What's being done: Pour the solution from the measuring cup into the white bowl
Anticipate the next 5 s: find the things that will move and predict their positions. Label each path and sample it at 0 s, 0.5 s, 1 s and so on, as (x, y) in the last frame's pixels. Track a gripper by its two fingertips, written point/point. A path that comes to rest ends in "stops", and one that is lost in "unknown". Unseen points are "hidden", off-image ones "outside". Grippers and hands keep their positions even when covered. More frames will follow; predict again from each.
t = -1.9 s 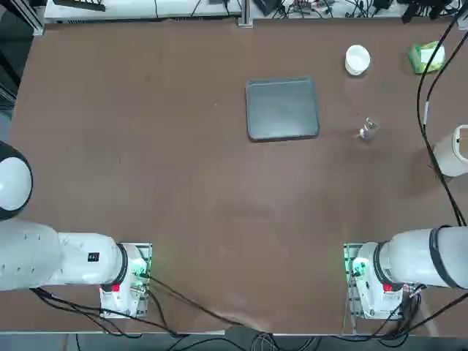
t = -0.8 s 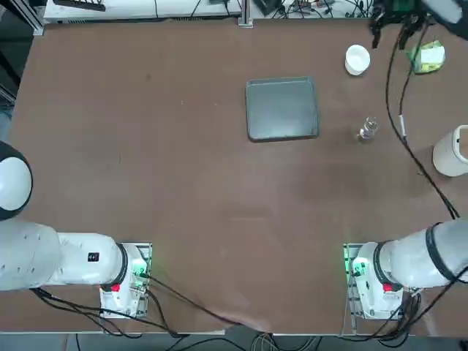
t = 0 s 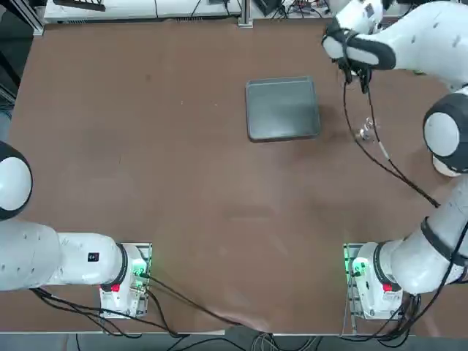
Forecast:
small clear measuring cup: (369, 129) (369, 129) (369, 129) (369, 129) (369, 129) (369, 129) (369, 129) (369, 129) (369, 129) (368, 127) (363, 116)
right gripper: (348, 83)/(365, 93) (345, 105)/(357, 116) (350, 118)/(358, 132) (355, 120)/(361, 136) (361, 122)/(365, 139) (366, 123)/(368, 141) (368, 124)/(370, 141) (369, 125)/(371, 140) (369, 126)/(373, 139) (368, 124)/(371, 137) (362, 113)/(366, 128)

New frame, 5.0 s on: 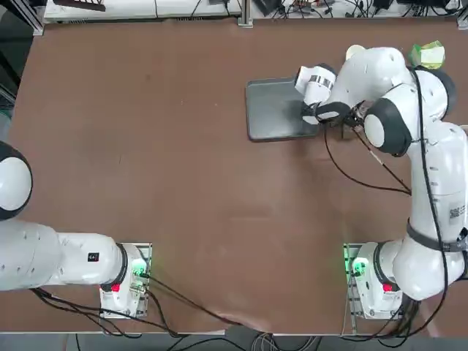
small clear measuring cup: (363, 116) (359, 98) hidden hidden hidden hidden hidden hidden hidden hidden (352, 50)
right gripper: (362, 113)/(366, 128) (357, 92)/(362, 105) (353, 75)/(359, 89) (351, 65)/(357, 79) (350, 58)/(356, 72) (349, 54)/(356, 68) (349, 50)/(357, 64) (349, 48)/(357, 63) stops

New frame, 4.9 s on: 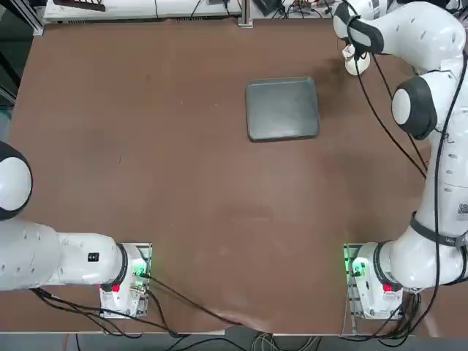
small clear measuring cup: (352, 50) (352, 50) (352, 50) (353, 50) (354, 51) (355, 53) (358, 53) (361, 53) (363, 52) stops

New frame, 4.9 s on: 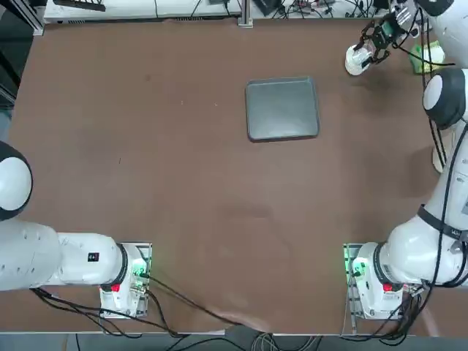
small clear measuring cup: (363, 51) (365, 51) (366, 51) hidden (373, 91) (372, 101) (372, 111) (372, 118) stops
right gripper: (355, 49)/(363, 66) (358, 49)/(368, 63) (363, 52)/(373, 65) (369, 58)/(380, 71) (370, 88)/(380, 102) (370, 97)/(378, 111) (370, 107)/(377, 120) (371, 114)/(377, 127) (371, 115)/(377, 129) (368, 113)/(374, 130) (362, 109)/(369, 125)

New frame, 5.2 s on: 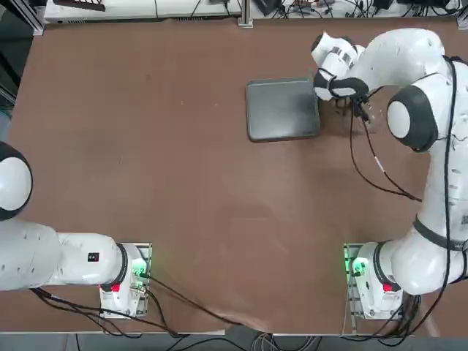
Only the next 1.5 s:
right gripper: (357, 107)/(367, 121) (352, 80)/(369, 90) (370, 56)/(391, 64) (380, 44)/(403, 51)

